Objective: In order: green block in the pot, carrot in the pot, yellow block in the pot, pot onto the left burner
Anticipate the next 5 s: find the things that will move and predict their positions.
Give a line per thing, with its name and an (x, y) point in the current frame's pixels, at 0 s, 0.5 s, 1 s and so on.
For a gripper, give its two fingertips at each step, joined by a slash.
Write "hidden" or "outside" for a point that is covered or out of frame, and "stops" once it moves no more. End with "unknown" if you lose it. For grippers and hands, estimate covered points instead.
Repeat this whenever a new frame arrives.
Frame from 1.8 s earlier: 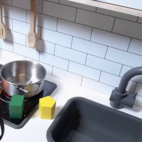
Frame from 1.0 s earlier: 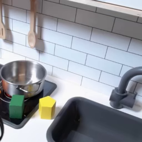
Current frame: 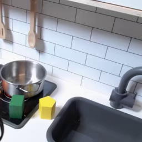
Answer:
gripper: outside outside outside outside outside/(28, 128) outside/(20, 116) outside/(19, 108) (5, 94)/(23, 98) (10, 93)/(29, 97) (13, 93)/(31, 97) (11, 99)/(29, 103)

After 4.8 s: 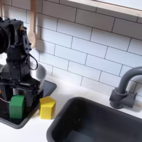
green block: (17, 107) (17, 107) (16, 105) (14, 102) (12, 93) (8, 74) (8, 63) (11, 68) (10, 74) (10, 71) (12, 69)
gripper: (12, 97)/(30, 101) (10, 101)/(27, 105) (13, 103)/(22, 105) (12, 103)/(21, 105) (9, 91)/(19, 92) (3, 71)/(13, 73) (5, 58)/(14, 60) (8, 63)/(17, 64) (7, 69)/(16, 70) (6, 66)/(15, 68) (8, 64)/(17, 66)

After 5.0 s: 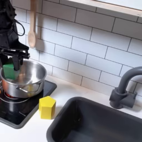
green block: (12, 69) (17, 76) (22, 77) stops
gripper: (8, 64)/(17, 66) (8, 65)/(22, 66) (2, 60)/(21, 61) outside/(12, 63) outside outside outside outside outside outside outside

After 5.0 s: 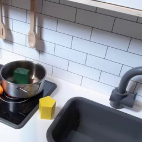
orange toy carrot: (1, 89) hidden hidden hidden hidden hidden hidden hidden (21, 66) (24, 71) (25, 75)
gripper: outside outside outside outside outside outside outside outside/(13, 63) (14, 66)/(28, 66) (19, 66)/(32, 66) (18, 75)/(36, 75)

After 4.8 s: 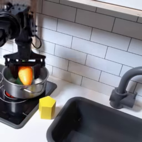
orange toy carrot: (26, 74) (24, 77) (22, 80) (20, 81) (18, 81) stops
yellow pentagonal block: (47, 108) (47, 108) (47, 108) (47, 108) (47, 108) (47, 108) (46, 107) (45, 107) stops
gripper: (19, 72)/(34, 72) (20, 74)/(38, 74) (26, 76)/(45, 76) (30, 87)/(49, 87) (34, 94)/(54, 94) (33, 103)/(53, 103) (33, 105)/(53, 105) (35, 106)/(55, 106) (35, 109)/(55, 109) (35, 109)/(55, 109) (33, 113)/(52, 113)

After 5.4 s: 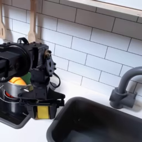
yellow pentagonal block: (44, 108) (44, 99) (37, 86) (19, 75) (1, 69) (3, 67) (10, 62) (25, 71) (35, 82) stops
gripper: (37, 114)/(50, 113) (38, 111)/(51, 111) (33, 94)/(47, 94) (14, 78)/(28, 77) outside/(11, 75) outside/(10, 74) (6, 68)/(19, 67) (15, 70)/(28, 68) (19, 75)/(37, 74) (13, 73)/(32, 72) (6, 73)/(26, 71)

